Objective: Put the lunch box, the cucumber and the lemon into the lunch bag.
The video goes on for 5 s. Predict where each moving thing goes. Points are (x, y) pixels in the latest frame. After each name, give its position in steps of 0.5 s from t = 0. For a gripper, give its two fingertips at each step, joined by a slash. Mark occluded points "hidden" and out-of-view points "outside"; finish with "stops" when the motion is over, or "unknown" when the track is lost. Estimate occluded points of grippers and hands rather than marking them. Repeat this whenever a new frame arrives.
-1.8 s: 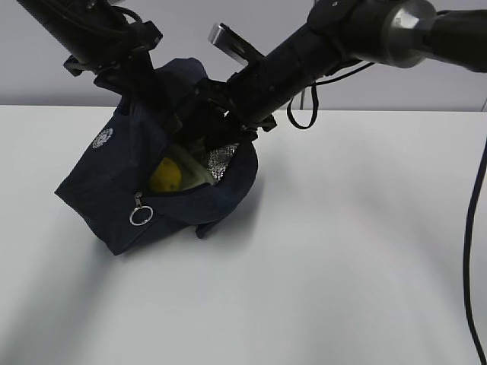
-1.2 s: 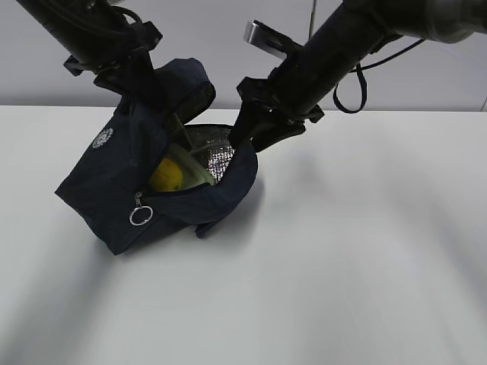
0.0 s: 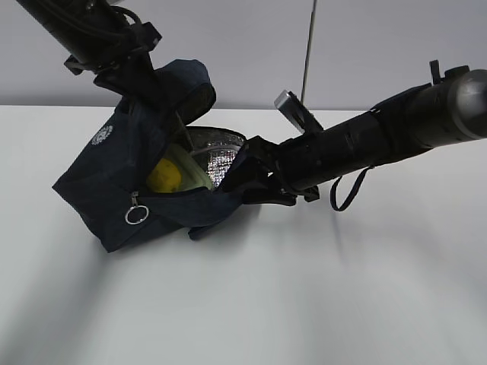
navy blue lunch bag: (154, 163) (154, 163) (154, 163) (156, 163) (213, 151) (245, 161) (255, 174) (260, 188) (265, 202) stops
yellow lemon: (163, 176) (163, 176) (163, 176) (164, 176) (209, 157) hidden hidden hidden hidden hidden hidden
pale green lunch box: (180, 172) (180, 172) (180, 172) (183, 170) (221, 148) (259, 158) (272, 171) (278, 185) (285, 198) (280, 203) (278, 203)
robot's left gripper: (162, 107)/(164, 106) (162, 107)/(164, 106) (162, 107)/(164, 106) (162, 107)/(164, 106) (188, 101)/(189, 100) (232, 109)/(234, 109) (262, 136)/(264, 136) (258, 141)/(260, 141) (247, 143)/(266, 140) (235, 149)/(254, 149) (201, 115)/(221, 119)
robot's right gripper: (222, 187)/(239, 198) (227, 200)/(244, 211) (223, 186)/(239, 200) (233, 191)/(233, 191) (261, 126)/(261, 126) (288, 119)/(288, 119) (299, 132)/(299, 132) (302, 137)/(303, 137) (295, 132)/(307, 135) (292, 129)/(304, 133) (301, 71)/(313, 74)

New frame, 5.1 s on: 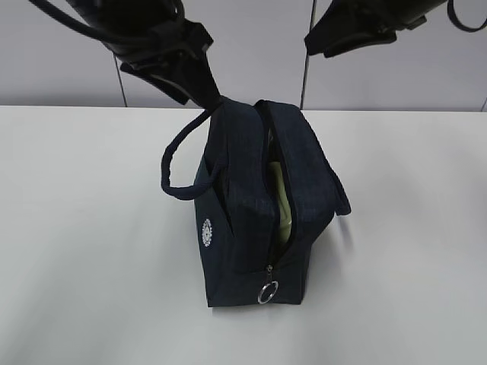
navy blue lunch bag: (263, 203) (263, 203) (263, 203) (263, 203) (263, 203) (263, 203) (263, 203) (263, 203) (262, 203) (261, 203) (250, 206)
pale green lunch box: (278, 203) (278, 203) (278, 203) (278, 203) (278, 203) (278, 203) (278, 203) (278, 203) (278, 203) (276, 203) (259, 203)
robot's left gripper: (193, 99)/(213, 103) outside outside outside outside outside outside outside stops
robot's right gripper: (306, 50)/(319, 53) outside outside outside outside (465, 278)/(480, 256) (364, 303)/(374, 282) (311, 311)/(319, 297) (295, 280)/(305, 270) (275, 289)/(288, 278) (258, 297)/(272, 287)

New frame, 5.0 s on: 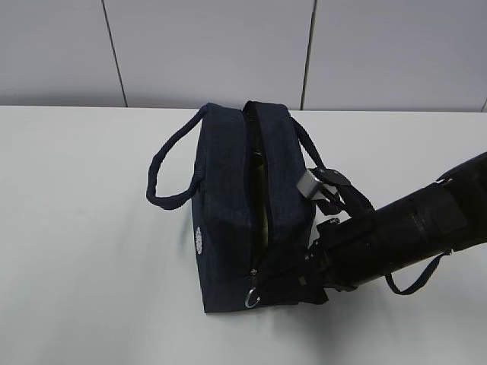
navy blue lunch bag: (250, 207) (250, 202) (250, 202) (250, 202) (250, 202) (242, 203) stops
robot's right gripper: (260, 296)/(274, 287) (248, 286)/(263, 279) (252, 329)/(265, 320) (236, 311)/(247, 308) (239, 299)/(249, 297) (224, 315)/(237, 311) (247, 269)/(261, 264) (263, 273)/(268, 270) (264, 266)/(268, 263) (261, 299)/(261, 299) (212, 324)/(217, 320)

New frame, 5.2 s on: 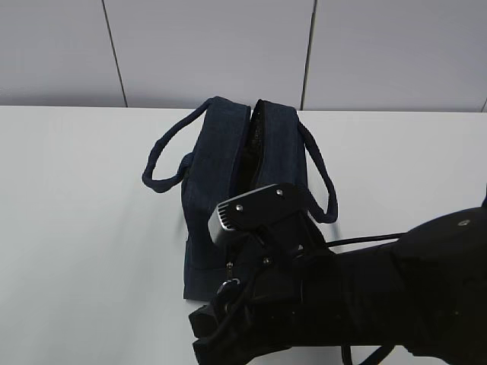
robot's right gripper: (191, 329)/(219, 310) (213, 302)/(251, 295) (201, 291)/(239, 292) (205, 296)/(243, 300) (197, 280)/(234, 286) (203, 289)/(232, 294) (213, 291)/(224, 292) (219, 291)/(219, 291) (215, 279)/(215, 279) (199, 276)/(199, 276) (194, 281)/(194, 281)

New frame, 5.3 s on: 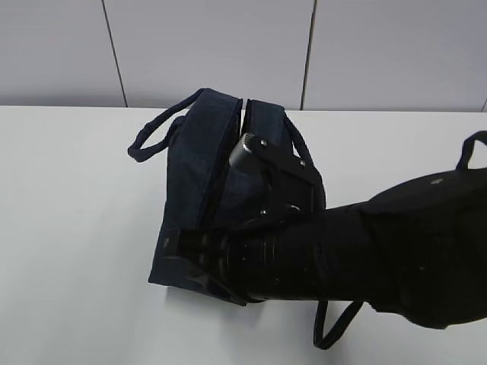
navy blue lunch bag: (232, 197) (218, 213) (208, 227) (208, 228) (208, 228) (208, 228) (212, 221) stops
robot's left gripper: outside outside outside outside (21, 262)/(38, 277) (68, 285)/(90, 306) (101, 282)/(122, 306) (124, 300)/(146, 323) (139, 297)/(147, 306) (144, 301)/(144, 301) (147, 309)/(147, 310)
robot's right gripper: (185, 271)/(185, 271) (170, 299)/(170, 299) (152, 320)/(152, 320) (151, 324)/(151, 324) (154, 320)/(154, 320) (155, 318)/(155, 318) (159, 304)/(159, 304) (159, 303)/(159, 303) (158, 304)/(158, 304) (153, 308)/(153, 308) (158, 294)/(158, 294)

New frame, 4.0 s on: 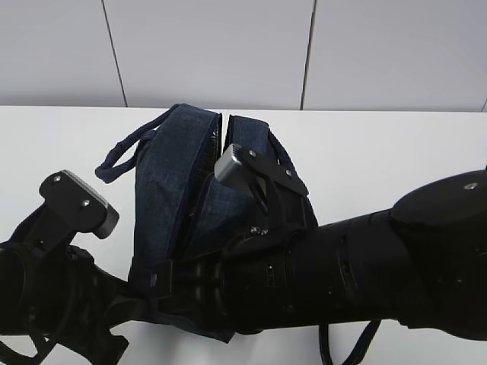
navy blue lunch bag: (211, 221) (210, 222) (208, 222) (207, 222) (200, 221) (194, 219) (192, 212) (196, 200) (193, 201) (195, 204) (193, 208)
robot's left gripper: (139, 297)/(147, 306) (144, 301)/(144, 301) (147, 309)/(147, 310) (147, 312)/(147, 312) (147, 312)/(147, 312) (138, 324)/(138, 324) (139, 319)/(139, 319) (119, 360)/(119, 360) (125, 332)/(125, 332) (119, 296)/(119, 296) (86, 228)/(86, 228)
robot's right gripper: (158, 304)/(158, 304) (153, 308)/(153, 308) (158, 294)/(158, 294) (152, 279)/(152, 279) (149, 242)/(149, 242) (153, 223)/(153, 223) (156, 184)/(156, 184) (171, 148)/(171, 148) (169, 149)/(169, 149) (168, 150)/(168, 150) (171, 169)/(171, 169)

